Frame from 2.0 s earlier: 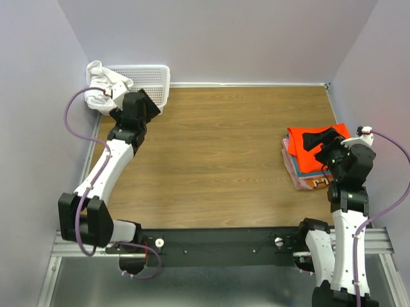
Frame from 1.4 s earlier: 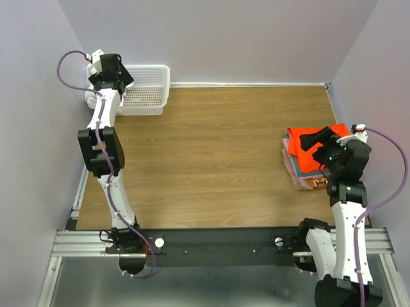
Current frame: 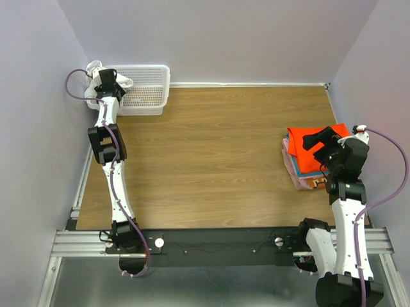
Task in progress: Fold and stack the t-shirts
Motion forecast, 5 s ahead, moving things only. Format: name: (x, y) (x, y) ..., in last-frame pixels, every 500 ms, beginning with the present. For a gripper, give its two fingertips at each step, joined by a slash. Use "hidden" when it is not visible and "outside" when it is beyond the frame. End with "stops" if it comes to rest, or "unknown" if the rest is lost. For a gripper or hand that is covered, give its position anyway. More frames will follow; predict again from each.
white t-shirt: (106, 86) (106, 86) (107, 86) (112, 81) (136, 79) (168, 120) (190, 139) (207, 126) (216, 135) (217, 142) (217, 142)
robot's left gripper: (110, 99)/(117, 93) (116, 98)/(116, 98) (108, 72)/(108, 72) (116, 69)/(116, 69) (110, 2)/(110, 2) outside (195, 22)/(195, 22) (225, 42)/(225, 42) (259, 88)/(259, 88) (236, 104)/(253, 112) (194, 147)/(211, 149)
robot's right gripper: (306, 136)/(322, 148) (307, 136)/(324, 148) (308, 136)/(325, 149) (308, 136)/(325, 149) (307, 136)/(324, 148) (306, 136)/(323, 148) (305, 137)/(322, 148) (304, 137)/(320, 148) (301, 138)/(317, 149) (300, 138)/(316, 149) (294, 139)/(310, 149)

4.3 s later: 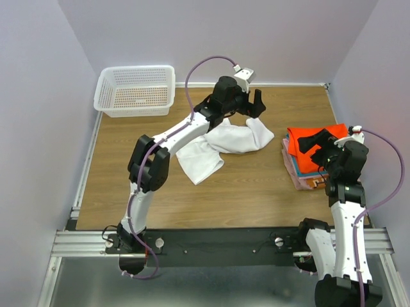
white t-shirt: (217, 142) (217, 142) (217, 142) (216, 142) (215, 140) (203, 143) (199, 145) (200, 144) (203, 142) (204, 148) (211, 177)
robot's left gripper: (247, 100)/(263, 107) (202, 123)/(219, 127) (186, 171)/(204, 169) (199, 175)/(203, 175) (187, 172)/(187, 172) (161, 169)/(161, 169) (162, 169)/(162, 169) (162, 168)/(162, 168) (154, 130)/(154, 130) (95, 111)/(95, 111) (134, 116)/(134, 116)
robot's right gripper: (300, 138)/(316, 149) (299, 139)/(315, 149) (261, 134)/(279, 140) (262, 132)/(281, 138) (257, 127)/(275, 132) (244, 136)/(260, 138) (233, 149)/(245, 149) (239, 153)/(239, 153) (259, 128)/(259, 128) (298, 113)/(298, 113) (281, 119)/(281, 119)

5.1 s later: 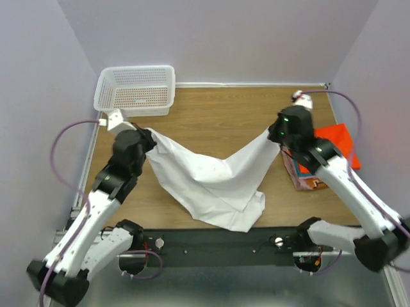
white t-shirt: (213, 183) (218, 181) (218, 181) (218, 181) (218, 181) (218, 181) (217, 181) (216, 179) (214, 176) (212, 163) (207, 127)
robot's left gripper: (148, 129)/(148, 129) (153, 152)/(153, 152) (154, 149)/(154, 149) (155, 151)/(155, 151) (155, 151)/(155, 151) (155, 151)/(155, 151) (155, 149)/(155, 149) (157, 139)/(157, 139) (153, 138)/(153, 138) (152, 114)/(152, 114) (114, 51)/(114, 51)
robot's right gripper: (271, 127)/(271, 127) (248, 137)/(267, 140) (231, 178)/(250, 176) (228, 204)/(246, 203) (233, 202)/(246, 202) (239, 203)/(240, 203) (238, 194)/(238, 194) (255, 150)/(255, 150) (259, 142)/(259, 142) (268, 121)/(268, 121) (298, 69)/(298, 69)

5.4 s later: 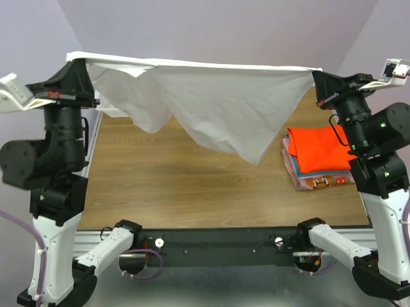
white t-shirt: (204, 101) (209, 91) (214, 82) (220, 72) (224, 119) (222, 134) (221, 143) (222, 145) (222, 148) stops
robot's left gripper: (79, 53)/(79, 53) (103, 40)/(103, 40) (146, 21)/(146, 21) (153, 49)/(153, 49) (174, 137)/(174, 137) (178, 169)/(178, 169) (177, 188)/(177, 188) (170, 198)/(185, 189) (168, 173)/(186, 165) (160, 154)/(179, 147) (158, 156)/(175, 150)
robot's right gripper: (316, 70)/(316, 70) (306, 62)/(306, 62) (309, 43)/(309, 43) (306, 64)/(306, 64) (287, 137)/(287, 137) (287, 160)/(287, 160) (284, 178)/(284, 178) (283, 186)/(291, 194) (282, 158)/(299, 171) (265, 124)/(281, 133) (251, 114)/(268, 118)

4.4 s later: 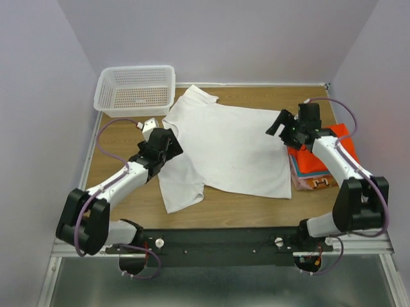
robot's left gripper: (160, 153)/(178, 146) (159, 156)/(176, 150) (150, 160)/(167, 152) (148, 157)/(165, 148) (170, 188)/(188, 180) (173, 206)/(190, 199) (183, 205)/(187, 204) (194, 207)/(194, 207) (180, 205)/(180, 205) (175, 206)/(175, 206) (174, 203)/(174, 203)
robot's right gripper: (267, 132)/(284, 142) (254, 113)/(270, 118) (244, 113)/(260, 116) (243, 109)/(260, 112) (257, 121)/(274, 127) (259, 132)/(277, 140) (261, 139)/(279, 147) (268, 149)/(285, 159) (262, 175)/(280, 184) (261, 193)/(277, 203) (271, 196)/(277, 200)

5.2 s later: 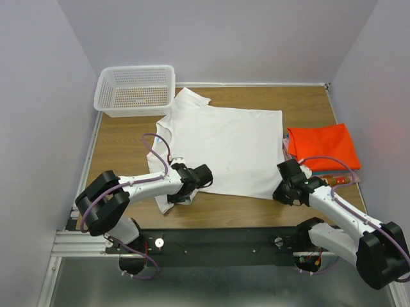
white t-shirt: (217, 150) (217, 147) (218, 142) (218, 138) stops
robot's left gripper: (173, 200)/(173, 200) (172, 182)/(172, 182) (172, 157)/(172, 157) (177, 142)/(177, 142) (184, 131)/(184, 131) (185, 126)/(186, 127) (180, 122)/(198, 126) (165, 145)/(184, 143) (159, 151)/(177, 146) (155, 156)/(172, 150) (152, 156)/(170, 150)
robot's right gripper: (275, 197)/(275, 197) (274, 187)/(274, 187) (274, 170)/(274, 170) (273, 167)/(273, 167) (274, 162)/(274, 162) (274, 161)/(274, 161) (262, 151)/(282, 159) (222, 153)/(237, 155) (184, 140)/(195, 142) (178, 133)/(191, 136) (187, 126)/(202, 128)

